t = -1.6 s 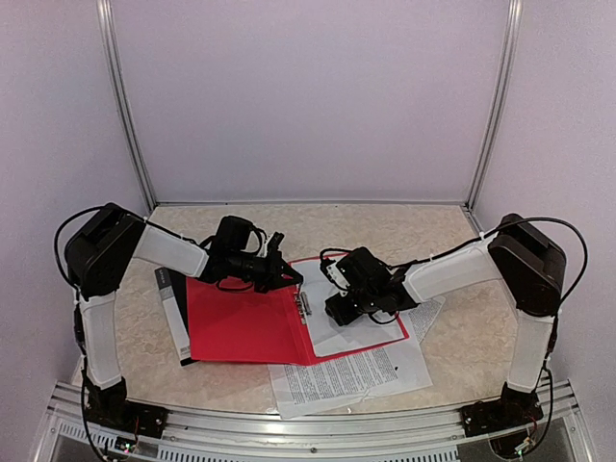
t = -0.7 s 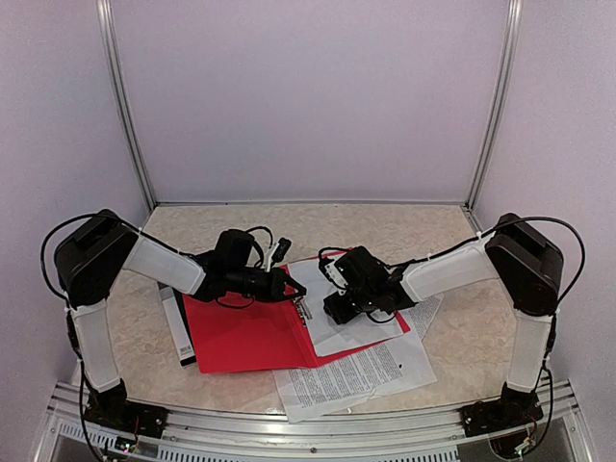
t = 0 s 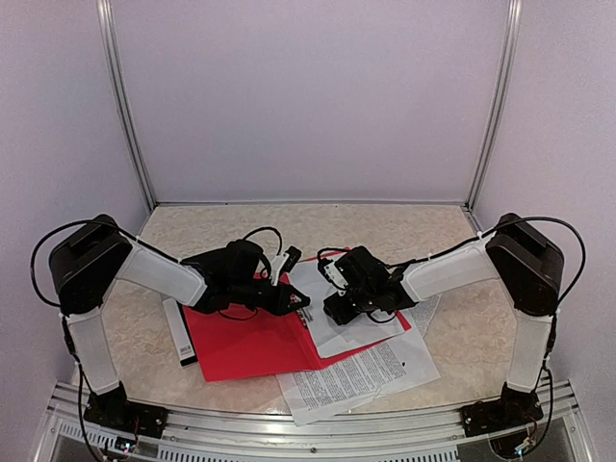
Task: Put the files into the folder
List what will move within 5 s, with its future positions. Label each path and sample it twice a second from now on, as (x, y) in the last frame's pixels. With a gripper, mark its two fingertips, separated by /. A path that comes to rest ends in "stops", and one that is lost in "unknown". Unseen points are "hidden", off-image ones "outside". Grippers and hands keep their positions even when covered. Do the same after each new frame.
red folder: (294, 314) (295, 315) (295, 317) (295, 317) (295, 317) (295, 318) (296, 318) (297, 319) (298, 320) (299, 322) (301, 325)
printed text sheet: (354, 370) (356, 369) (358, 369) (359, 369) (360, 369) (360, 369) (361, 369) (364, 368) (370, 367) (377, 366) (384, 365)
robot's left gripper: (308, 303)/(308, 304) (307, 313)/(308, 313) (311, 317)/(312, 317) (309, 322)/(310, 322) (309, 326)/(310, 326) (309, 327)/(310, 328) (309, 329)/(310, 329) (310, 330)/(311, 331) (312, 331)/(313, 332) (318, 335)/(318, 335) (321, 337)/(322, 338)

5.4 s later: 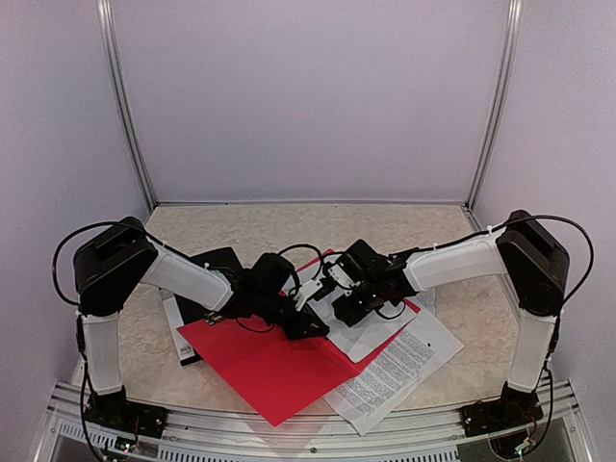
red folder: (302, 328) (305, 340) (306, 346) (307, 344) stops
blank white sheet: (347, 300) (346, 301) (346, 301) (347, 303) (349, 304) (350, 306) (349, 307) (348, 310) stops
printed text sheet: (389, 365) (398, 364) (404, 364) stops
robot's left gripper: (322, 339)/(324, 341) (321, 346)/(323, 350) (310, 365)/(313, 371) (280, 341)/(287, 348) (277, 321)/(286, 327) (276, 296)/(287, 300) (267, 323)/(279, 323) (274, 330)/(284, 330) stops
robot's right gripper: (339, 316)/(354, 304) (336, 318)/(351, 306) (336, 317)/(351, 305) (336, 315)/(351, 303) (340, 320)/(358, 303) (338, 311)/(358, 293) (340, 303)/(361, 285) (338, 308)/(357, 292) (338, 309)/(353, 290) (340, 313)/(352, 293) (342, 311)/(355, 291)

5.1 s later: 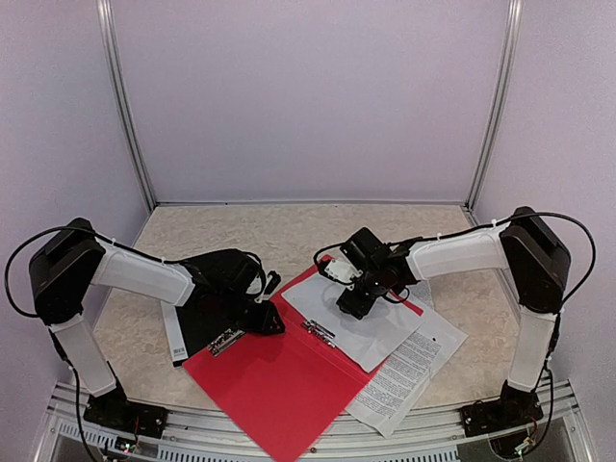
blank white sheet: (351, 314) (349, 313) (348, 310) (348, 305) stops
robot's left gripper: (275, 329)/(282, 329) (275, 329)/(282, 330) (275, 329)/(282, 329) (275, 328)/(282, 329) (274, 328)/(283, 330) (270, 324)/(281, 325) (284, 304)/(295, 304) (292, 316)/(302, 315) (297, 321)/(306, 319) (295, 318)/(303, 315) (293, 317)/(302, 315)
robot's right gripper: (342, 310)/(355, 289) (339, 310)/(350, 289) (336, 311)/(347, 288) (330, 305)/(342, 279) (325, 294)/(338, 270) (326, 292)/(340, 270) (334, 325)/(346, 310) (331, 345)/(339, 336) (335, 341)/(342, 334) (368, 341)/(381, 337) (396, 349)/(413, 354)

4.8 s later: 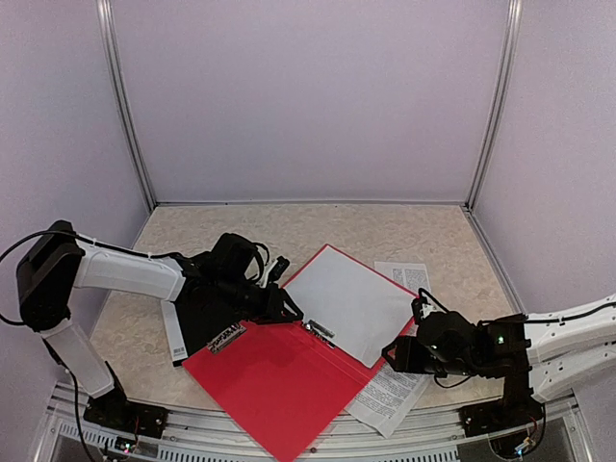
robot's left gripper: (293, 318)/(302, 316) (292, 317)/(301, 315) (291, 319)/(300, 317) (291, 318)/(300, 316) (291, 316)/(300, 314) (290, 316)/(300, 314) (290, 316)/(299, 315) (289, 317)/(298, 316) (298, 315)/(308, 314) (303, 325)/(312, 324) (303, 328)/(310, 327)
robot's right gripper: (383, 352)/(401, 354) (405, 337)/(422, 345) (411, 319)/(427, 327) (407, 314)/(420, 321) (403, 313)/(414, 319) (403, 314)/(411, 319) stops

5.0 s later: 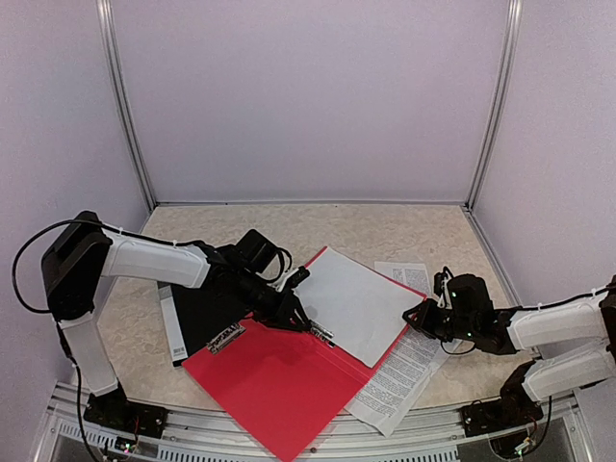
robot's left gripper: (303, 328)/(310, 328) (309, 325)/(314, 324) (307, 327)/(312, 326) (306, 327)/(312, 326) (305, 326)/(313, 325) (309, 321)/(315, 320) (310, 324)/(314, 323) (313, 323)/(314, 322) (315, 325)/(315, 324) (321, 330)/(322, 330) (326, 334)/(326, 334)

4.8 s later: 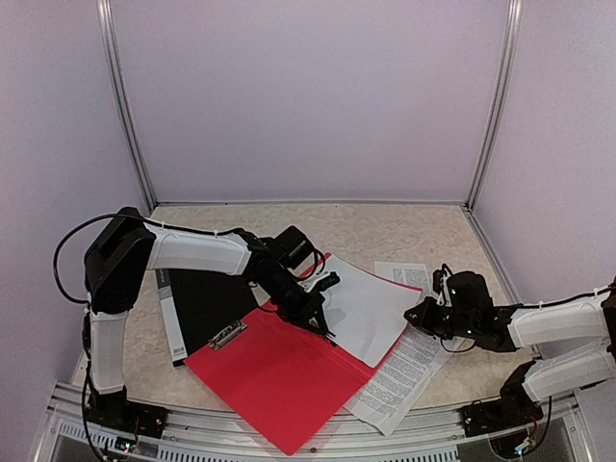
red folder: (309, 336) (310, 336) (310, 336) (310, 336) (310, 336) (310, 336) (310, 336) (310, 336) (319, 321) (325, 308) (324, 310)
blank white sheet: (353, 304) (353, 304) (353, 304) (353, 304) (353, 304) (353, 304) (353, 303) (353, 301) (365, 288) (375, 283) (371, 286)
printed text sheet: (405, 369) (406, 368) (406, 368) (406, 368) (406, 367) (407, 367) (407, 367) (407, 367) (411, 361) (412, 356) (410, 356)
robot's left gripper: (325, 333)/(326, 333) (328, 336)/(329, 336) (330, 339)/(330, 339) (330, 341)/(331, 341) (330, 342)/(331, 342) (330, 343)/(330, 343) (329, 345)/(330, 345) (327, 345)/(330, 346) (314, 326)/(332, 329) (283, 298)/(307, 302) (237, 303)/(261, 299)
robot's right gripper: (406, 313)/(406, 313) (406, 312)/(406, 312) (406, 313)/(406, 313) (406, 313)/(406, 313) (406, 313)/(406, 313) (406, 312)/(406, 312) (405, 311)/(405, 311) (406, 310)/(406, 310) (416, 299)/(416, 299) (426, 297)/(427, 298) (419, 293)/(443, 302)

